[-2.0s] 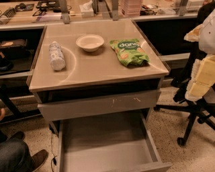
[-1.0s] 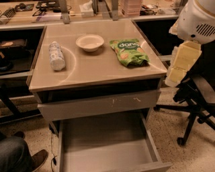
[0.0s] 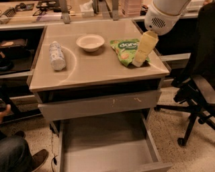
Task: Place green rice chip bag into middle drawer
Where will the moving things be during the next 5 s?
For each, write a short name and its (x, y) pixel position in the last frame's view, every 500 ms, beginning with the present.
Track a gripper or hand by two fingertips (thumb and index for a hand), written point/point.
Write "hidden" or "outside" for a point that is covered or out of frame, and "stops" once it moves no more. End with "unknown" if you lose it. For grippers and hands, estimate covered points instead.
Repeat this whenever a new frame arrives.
robot gripper: (136, 65)/(142, 42) (133, 63)/(138, 41) (129, 61)/(135, 40) (125, 59)/(132, 40) (120, 58)/(129, 40) (120, 59)/(129, 41) (119, 61)/(129, 43) (120, 63)/(129, 44) (120, 64)/(130, 47) (121, 64)/(129, 49) (124, 62)/(128, 54)
human hand: (9, 105)/(4, 111) (13, 105)/(8, 110) (18, 106)/(13, 110) (21, 106)/(15, 110) outside (16, 98)/(11, 102) (21, 97)/(15, 101) (24, 101)/(18, 105) (17, 106)/(13, 110) (7, 111)/(4, 114) outside

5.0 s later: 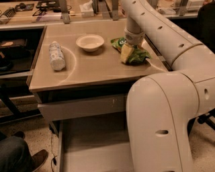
green rice chip bag: (131, 50) (131, 50) (133, 48) (137, 47) (145, 49) (144, 49) (147, 48) (154, 56) (156, 66) (155, 73) (151, 94)
robot gripper: (124, 62)/(128, 54) (124, 62)/(128, 55) (128, 59)/(131, 52) (135, 56)/(137, 51) (143, 59)/(145, 53) (142, 58)/(144, 52) (145, 58)/(147, 52) (151, 68)/(152, 61) (152, 77)/(154, 70) (151, 84)/(153, 77) (147, 106)/(149, 99)

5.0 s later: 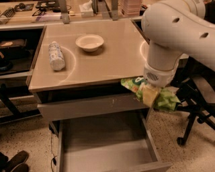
green rice chip bag: (151, 94) (148, 109) (143, 118) (137, 125) (131, 132) (126, 138) (123, 144) (120, 144) (113, 149) (109, 149) (109, 150)
robot gripper: (147, 106)/(149, 99) (145, 120)/(147, 113) (139, 129)/(142, 122) (133, 136)/(135, 129) (127, 141)/(130, 135) (121, 147)/(124, 141) (117, 152)/(120, 146) (114, 152)/(117, 147) (107, 157)/(111, 151) (104, 156)/(107, 150) (103, 157)/(106, 152)

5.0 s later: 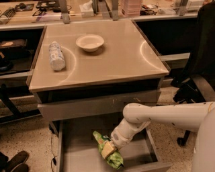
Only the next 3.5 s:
green rice chip bag: (109, 150) (108, 145) (109, 141) (110, 141) stops
robot gripper: (103, 157)/(106, 152) (103, 152)/(106, 146) (104, 147)/(107, 142) (105, 146)/(107, 141) (105, 145)/(108, 140) stops

